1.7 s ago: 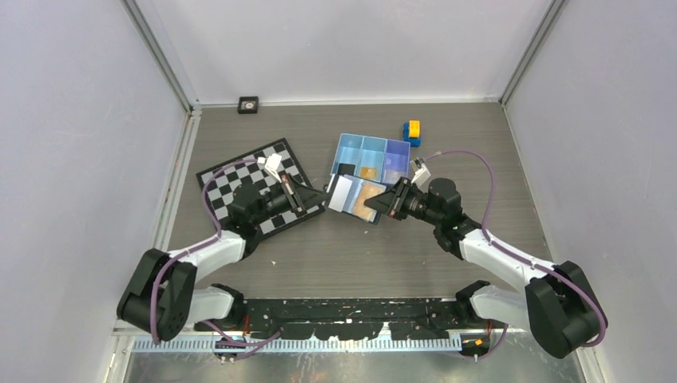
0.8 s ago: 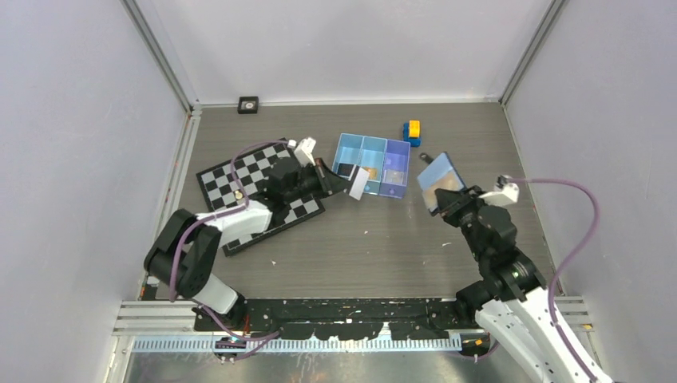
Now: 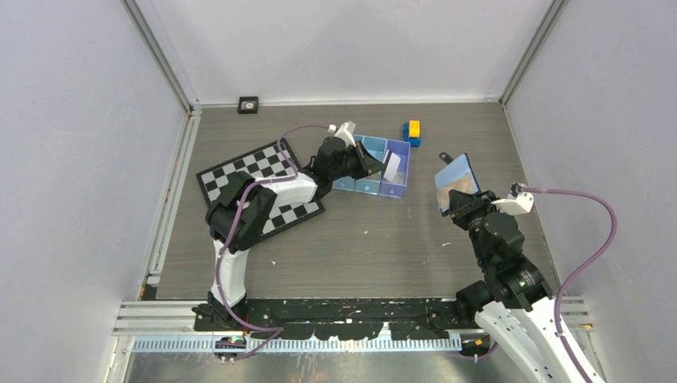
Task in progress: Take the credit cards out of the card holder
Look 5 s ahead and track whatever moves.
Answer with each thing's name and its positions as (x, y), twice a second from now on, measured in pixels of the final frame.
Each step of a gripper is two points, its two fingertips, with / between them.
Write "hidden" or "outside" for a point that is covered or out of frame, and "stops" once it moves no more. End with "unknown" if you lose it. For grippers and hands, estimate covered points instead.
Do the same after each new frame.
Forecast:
card holder with light blue sleeves: (456, 184) (456, 184) (422, 186) (387, 190) (372, 194) (370, 191) (365, 190) (360, 194) (354, 193) stops
gold credit card with black stripe: (457, 193) (456, 193) (425, 193) (394, 196) (380, 198) (378, 196) (375, 195) (370, 198) (364, 198) stops
robot's left gripper: (385, 167)/(385, 166) (386, 166)/(390, 164) (360, 161)/(378, 159) (322, 195)/(345, 199) (334, 203)/(353, 208) (342, 202)/(358, 207) (345, 194)/(353, 200) (339, 189)/(339, 190) (329, 189)/(329, 189) (331, 190)/(331, 190) (335, 190)/(335, 191)
robot's right gripper: (452, 191)/(454, 193) (451, 191)/(454, 193) (423, 192)/(425, 193) (388, 195)/(390, 195) (378, 199)/(379, 199) (376, 198)/(378, 198) (371, 198)/(372, 198) stops

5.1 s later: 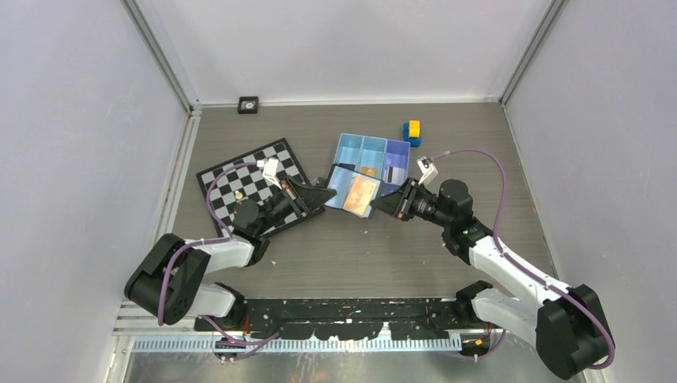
card holder with light blue sleeves: (353, 191) (357, 194) (359, 195) (360, 197) (360, 200) (359, 201) (360, 204) (360, 209) (354, 220) stops
robot's left gripper: (336, 191)/(336, 191) (341, 192)/(341, 192) (345, 193)/(345, 193) (351, 197)/(352, 197) (352, 201)/(352, 201) (351, 202)/(352, 202) (352, 203)/(352, 203) (352, 210)/(353, 210) (348, 221)/(349, 221) stops
robot's right gripper: (371, 203)/(373, 203) (370, 204)/(373, 205) (370, 204)/(370, 204) (370, 205)/(371, 205) (369, 203)/(370, 204) (369, 203)/(371, 204) (370, 205)/(370, 205) (371, 209)/(371, 210) (366, 216)/(371, 218) (360, 218)/(368, 222) (358, 223)/(359, 223)

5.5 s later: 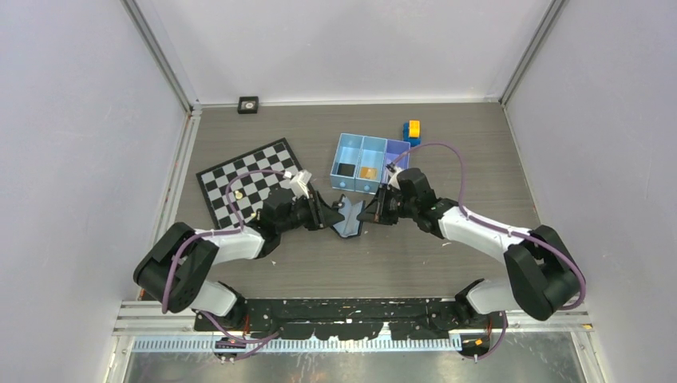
robot's left gripper: (338, 217)/(344, 217) (337, 214)/(349, 214) (345, 215)/(354, 215) (345, 216)/(357, 219) (347, 218)/(359, 221) (345, 217)/(356, 220) (344, 217)/(353, 219) (344, 218)/(356, 221) (350, 217)/(354, 218) (345, 219)/(349, 220) (346, 218)/(355, 217)

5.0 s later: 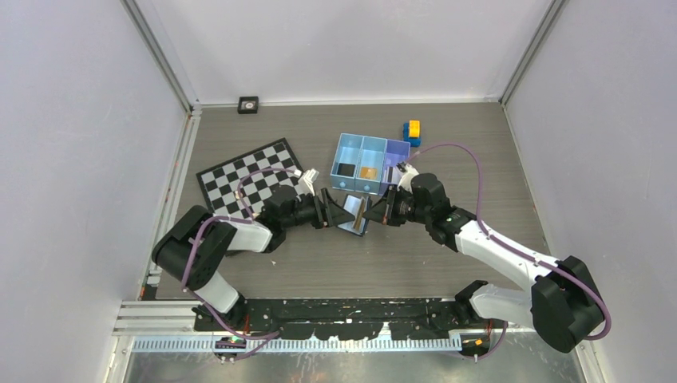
gold credit card with black stripe: (360, 214) (357, 211) (352, 209) (345, 207) (341, 205) (341, 205) (350, 214) (352, 212) (347, 207) stops
robot's left gripper: (346, 218)/(355, 217) (345, 212)/(351, 210) (345, 210)/(349, 207) (343, 209)/(344, 209) (334, 203)/(335, 203) (335, 206)/(336, 206) (346, 214)/(347, 214) (349, 213)/(350, 213) (342, 207)/(343, 207) stops
robot's right gripper: (365, 215)/(365, 215) (363, 212)/(363, 212) (362, 211)/(362, 211) (363, 211)/(363, 211) (376, 204)/(386, 206) (365, 205)/(372, 204) (351, 210)/(357, 211) (351, 208)/(355, 209) stops

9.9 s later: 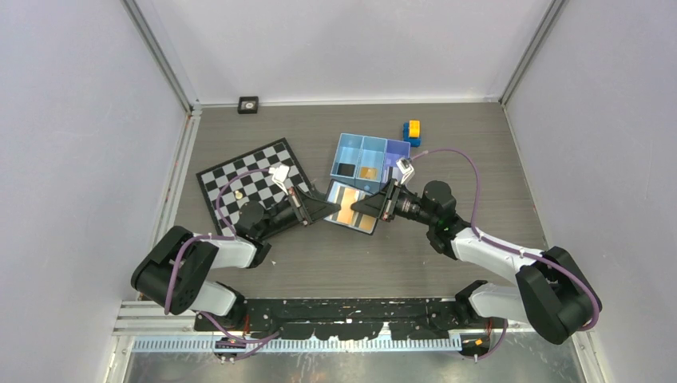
card holder with light blue sleeves: (352, 206) (354, 207) (354, 206) (352, 206) (350, 207) (347, 206) (347, 207) (341, 204) (327, 200) (312, 198) (305, 197)
gold credit card with black stripe: (346, 205) (347, 205) (346, 204) (346, 204) (346, 206) (346, 206) (349, 208) (349, 208) (357, 194) (368, 175) (374, 166)
robot's left gripper: (340, 206)/(340, 206) (341, 205)/(341, 205) (340, 203)/(340, 203) (340, 204)/(340, 203) (337, 203)/(338, 203) (334, 201)/(334, 201) (336, 204)/(337, 204) (335, 202)/(335, 202) (316, 195)/(316, 195) (297, 195)/(298, 195) (296, 198)/(297, 198)
robot's right gripper: (352, 206)/(353, 206) (352, 205)/(353, 205) (352, 205)/(352, 206) (352, 207)/(352, 207) (353, 207)/(353, 207) (353, 208)/(353, 208) (350, 209)/(352, 210) (352, 207)/(352, 208) (365, 203)/(365, 203) (377, 171)/(377, 171) (377, 167)/(377, 167)

